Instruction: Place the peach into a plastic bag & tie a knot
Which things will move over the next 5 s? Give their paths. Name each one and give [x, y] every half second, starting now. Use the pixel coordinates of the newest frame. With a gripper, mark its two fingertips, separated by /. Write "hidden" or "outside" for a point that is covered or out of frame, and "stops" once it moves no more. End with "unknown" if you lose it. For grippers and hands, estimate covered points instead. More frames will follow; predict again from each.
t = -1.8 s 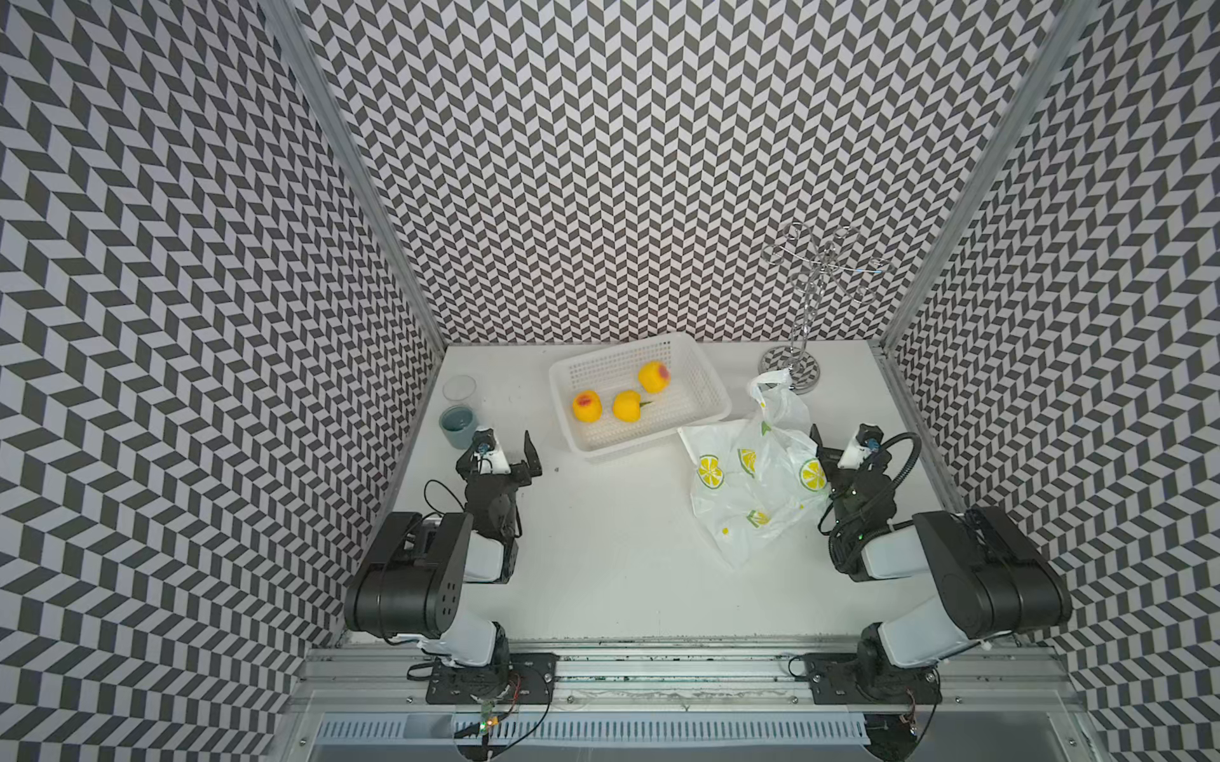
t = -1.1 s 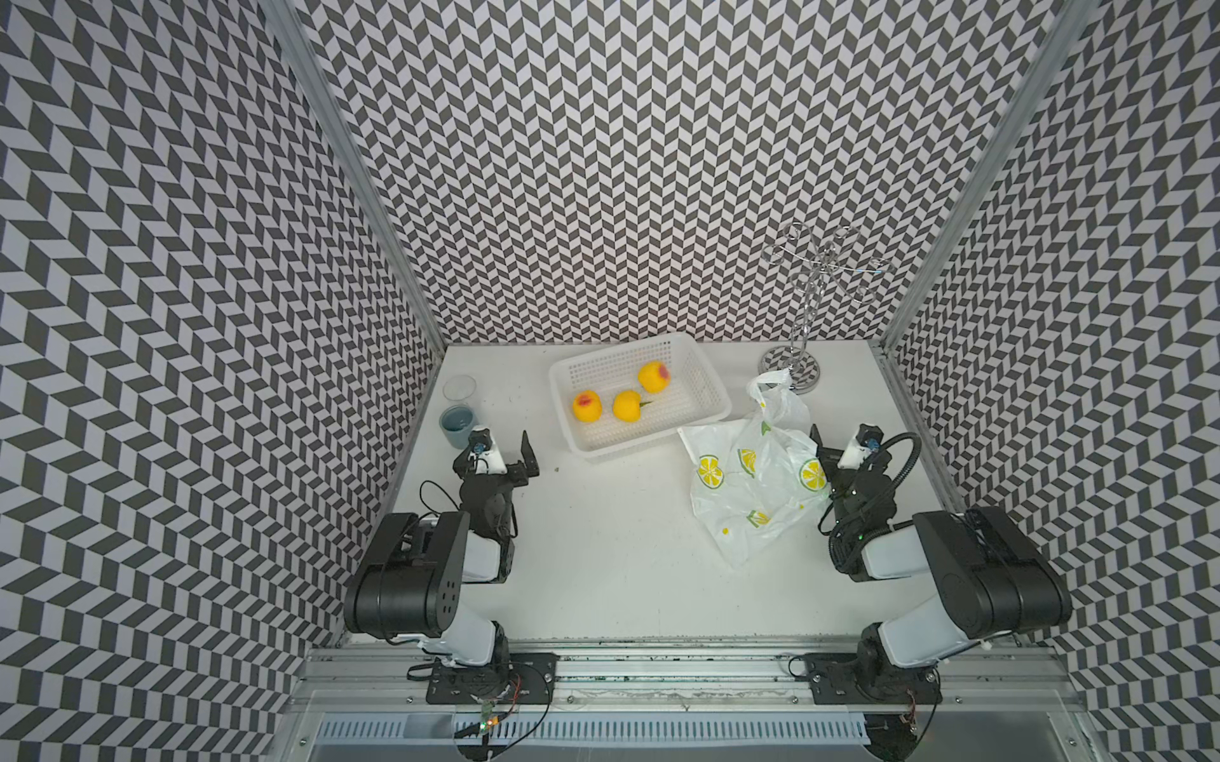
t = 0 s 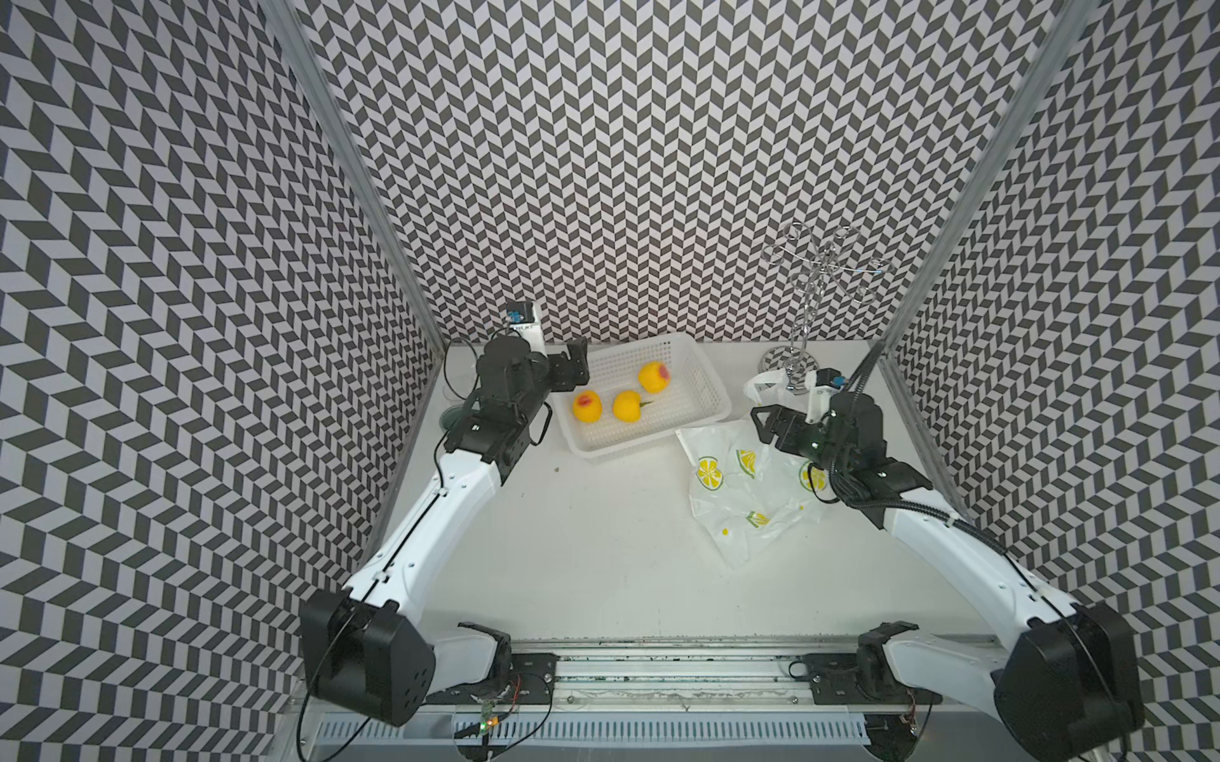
white lemon-print plastic bag: [755, 472] [743, 488] [743, 489] [752, 474] [735, 465] [716, 473] [709, 477] [717, 503] [725, 527] stops
robot's left gripper: [537, 344]/[581, 341] [587, 377]/[621, 375] [637, 377]/[668, 379] [636, 371]/[662, 373] [628, 365]/[651, 359] [643, 434]/[663, 427] [648, 437]/[652, 434] [674, 508]/[674, 508] [640, 497]/[640, 497] [641, 483]/[641, 482] [641, 479]/[641, 479]
robot's right gripper: [753, 411]/[785, 420] [725, 404]/[766, 407] [744, 381]/[784, 387] [732, 380]/[733, 380] [672, 410]/[674, 408] [660, 470]/[663, 466] [648, 486]/[655, 471] [681, 323]/[702, 320] [647, 382]/[679, 378] [644, 378]/[680, 375] [643, 381]/[669, 379]

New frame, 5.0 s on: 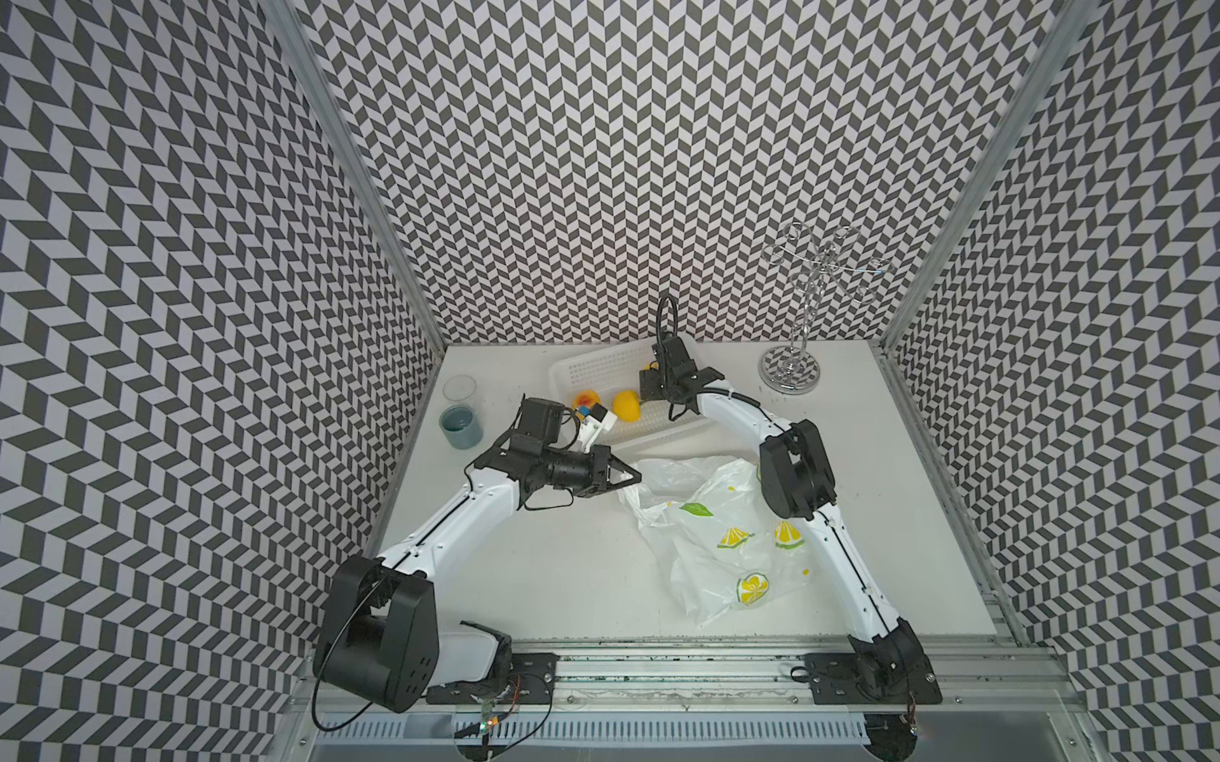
white lemon-print plastic bag: [724, 531] [709, 490] [703, 469] [716, 486] [719, 501] [703, 506] [690, 511] [697, 497] [701, 484] [701, 491] [694, 500]
yellow peach with red blush: [654, 377] [682, 338] [690, 362] [682, 433] hidden hidden hidden hidden hidden hidden hidden
yellow peach with stem: [627, 406] hidden hidden [627, 406] [627, 406] hidden hidden [651, 358] [665, 383] hidden hidden
robot's left gripper: [641, 479]/[641, 479] [641, 417]/[642, 417] [656, 389]/[656, 389] [657, 399]/[658, 399] [649, 463]/[649, 463] [640, 517]/[641, 517] [633, 501]/[633, 501] [627, 452]/[628, 452] [641, 394]/[641, 394] [645, 407]/[646, 407] [620, 478]/[620, 478]
robot's right gripper: [643, 381]/[669, 379] [653, 326]/[675, 325] [678, 378]/[696, 374] [671, 464]/[695, 458] [684, 392]/[711, 386] [627, 396]/[663, 390] [617, 406]/[644, 399] [628, 357]/[646, 354] [654, 389]/[671, 385] [647, 435]/[675, 427] [621, 375]/[650, 371]

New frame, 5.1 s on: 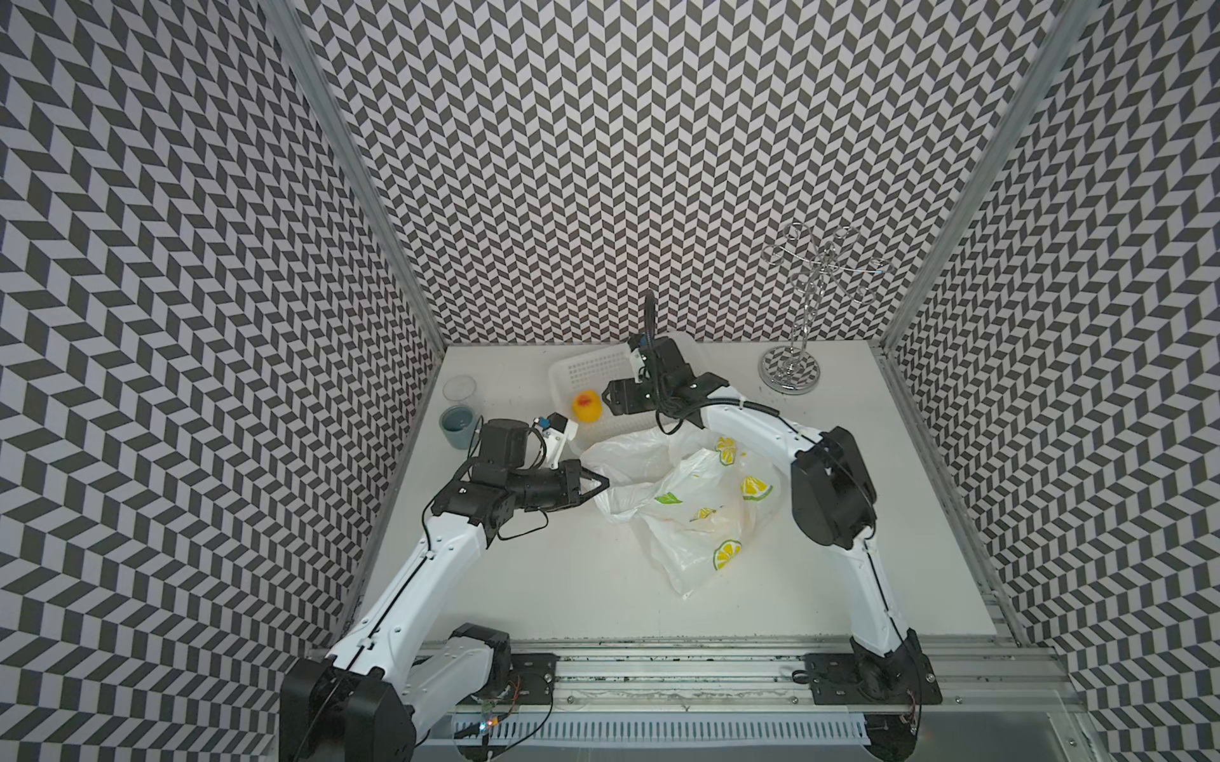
white lemon-print plastic bag: [688, 501] [677, 506] [678, 504] [681, 486] [675, 471] [670, 471] [669, 469] [674, 462] [681, 454] [684, 456] [687, 467]
robot's left gripper: [608, 483]/[608, 483] [599, 484]/[599, 484] [600, 472]/[600, 471] [604, 389]/[604, 389] [653, 375]/[653, 375] [642, 391]/[642, 391] [645, 382]/[645, 382] [657, 381]/[658, 382] [610, 379]/[631, 396] [619, 370]/[639, 403] [676, 387]/[671, 436]
robot's right gripper: [603, 395]/[633, 389] [579, 406]/[607, 399] [595, 397]/[605, 394] [645, 341]/[652, 340] [644, 423]/[652, 421] [644, 464]/[674, 449] [658, 464]/[682, 441] [627, 429]/[640, 416] [660, 394]/[661, 394] [664, 406]/[664, 406] [673, 408]/[673, 408]

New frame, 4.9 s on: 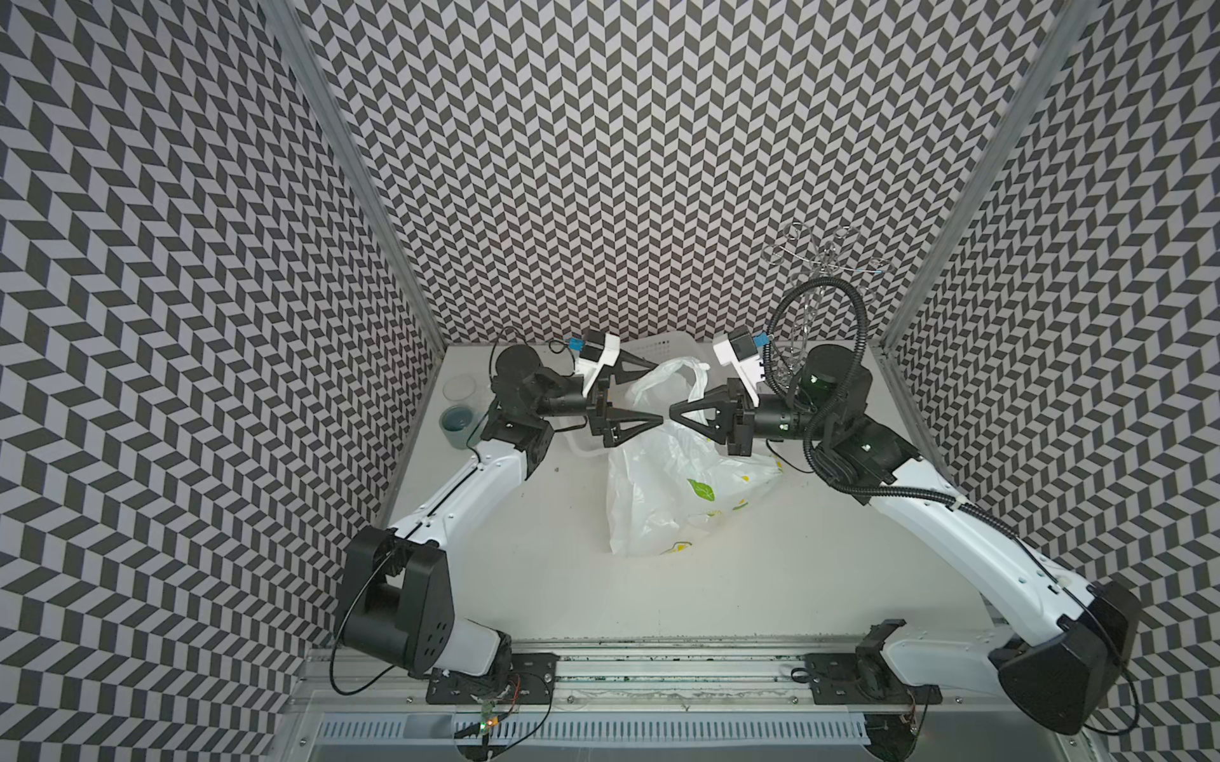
white lemon-print plastic bag: [684, 465] [694, 472] [703, 480] [701, 476] [677, 461] [684, 476] [675, 487] [668, 493] [668, 485] [679, 465] [678, 467]
robot's left gripper: [661, 370]/[663, 417] [696, 411]/[689, 461] [712, 404]/[710, 443] [716, 401]/[711, 428] [702, 405]/[702, 406] [682, 455]/[682, 455] [690, 467]/[690, 468] [685, 472]/[685, 473] [686, 477]/[686, 477] [668, 463]/[668, 464] [657, 450]/[657, 451]
robot's right gripper: [671, 412]/[671, 412] [668, 406]/[668, 405] [667, 395]/[667, 394] [672, 387]/[672, 387] [672, 407]/[677, 399] [746, 378]/[765, 376] [712, 449]/[736, 443] [705, 489]/[726, 485] [690, 451]/[708, 451] [723, 413]/[724, 413] [741, 389]/[755, 389]

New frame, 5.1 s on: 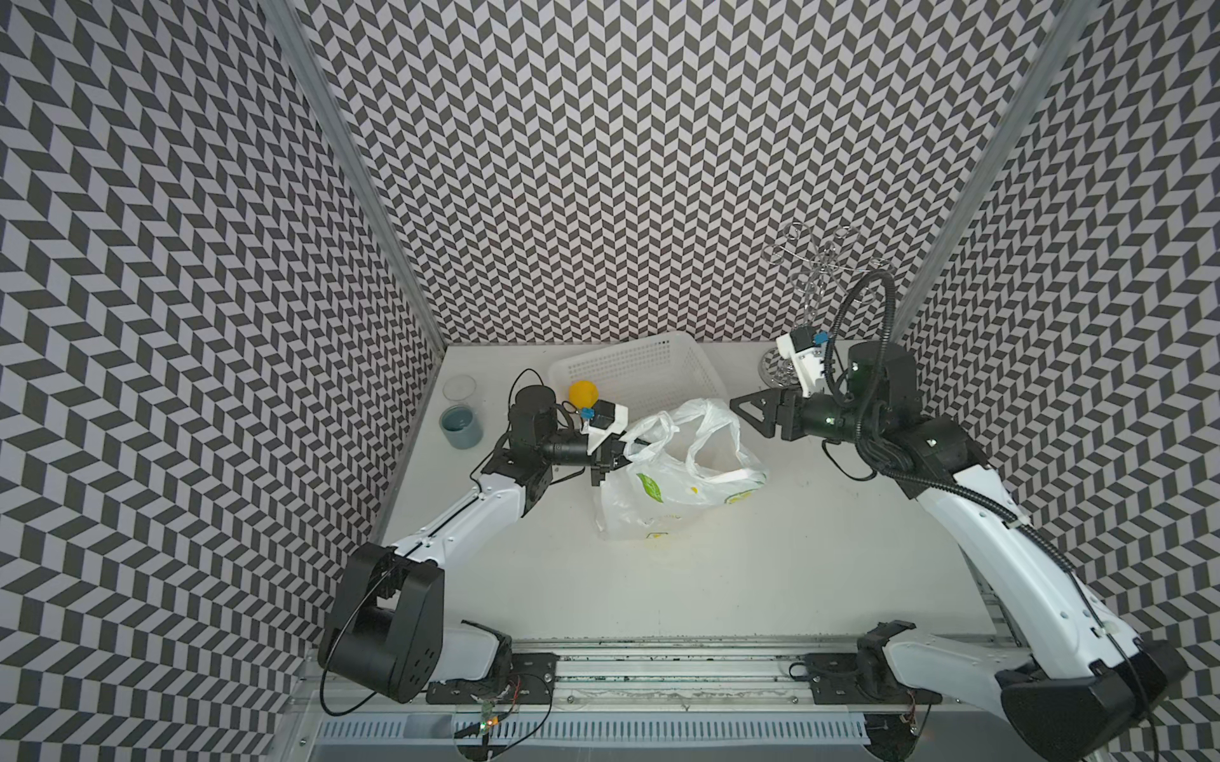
robot's left gripper: [658, 449]/[658, 450] [662, 422]/[662, 424] [665, 421]/[665, 423] [664, 416]/[665, 421] [676, 426]/[677, 448] [680, 424]/[681, 456] [688, 424]/[690, 431] [686, 391]/[686, 391] [704, 439]/[704, 452] [707, 423]/[705, 456] [719, 426]/[714, 469]
robot's right gripper: [731, 404]/[751, 399] [736, 441]/[763, 410] [725, 452]/[749, 420] [716, 410]/[716, 410] [721, 404]/[721, 404] [718, 397]/[718, 397] [719, 405]/[719, 405] [724, 436]/[724, 436] [693, 427]/[693, 427] [683, 427]/[683, 427] [669, 430]/[669, 430]

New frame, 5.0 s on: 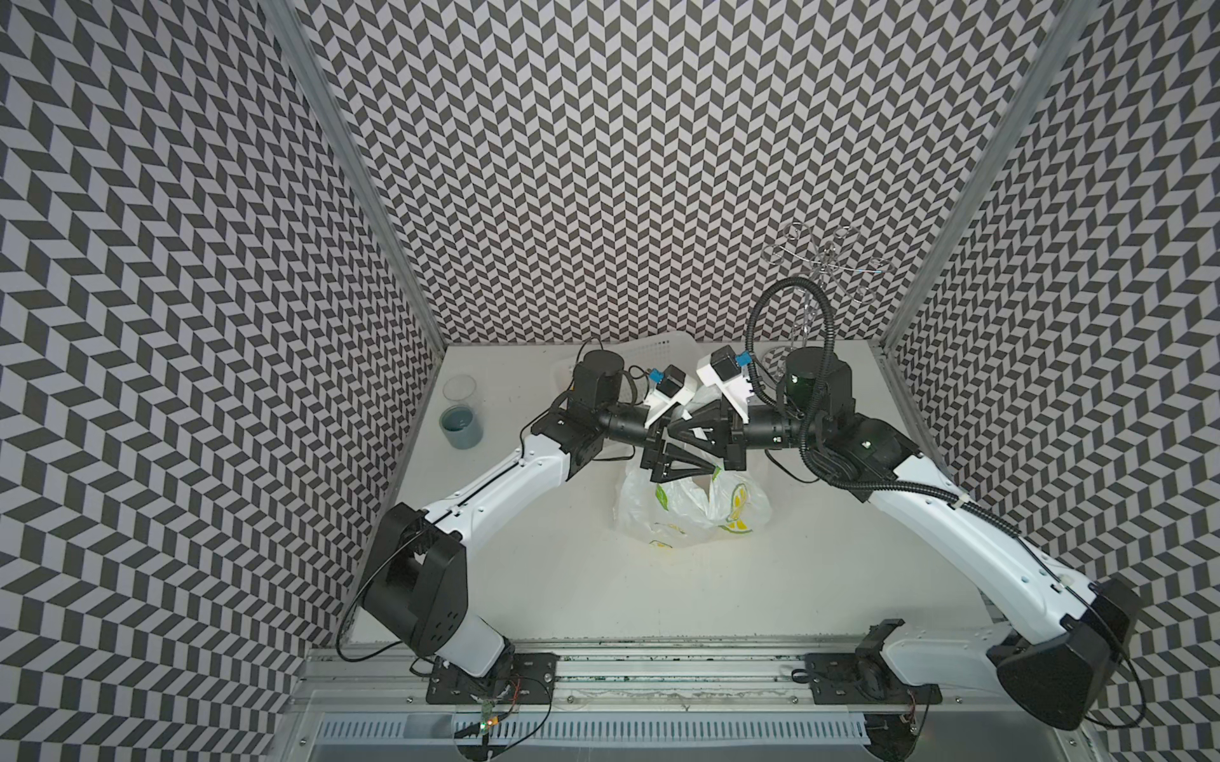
white lemon-print plastic bag: [694, 480] [686, 490] [684, 490] [686, 482] [685, 477] [681, 472] [682, 474] [682, 474] [679, 471] stops
robot's left gripper: [719, 426]/[714, 469] [724, 429]/[719, 462] [716, 432]/[717, 436] [713, 428]/[714, 433] [714, 426]/[714, 431] [709, 420]/[710, 426] [708, 421]/[709, 426] [703, 407]/[708, 430] [697, 402]/[703, 428] [703, 420]/[704, 424] [701, 416]/[701, 421]
robot's right gripper: [668, 431]/[668, 431] [659, 432]/[658, 432] [688, 417]/[691, 402] [718, 377]/[732, 372] [700, 393]/[718, 381] [694, 402]/[703, 393] [682, 411]/[687, 405] [679, 413]/[680, 413] [674, 414]/[674, 414] [672, 410]/[676, 403] [698, 388]/[716, 382]

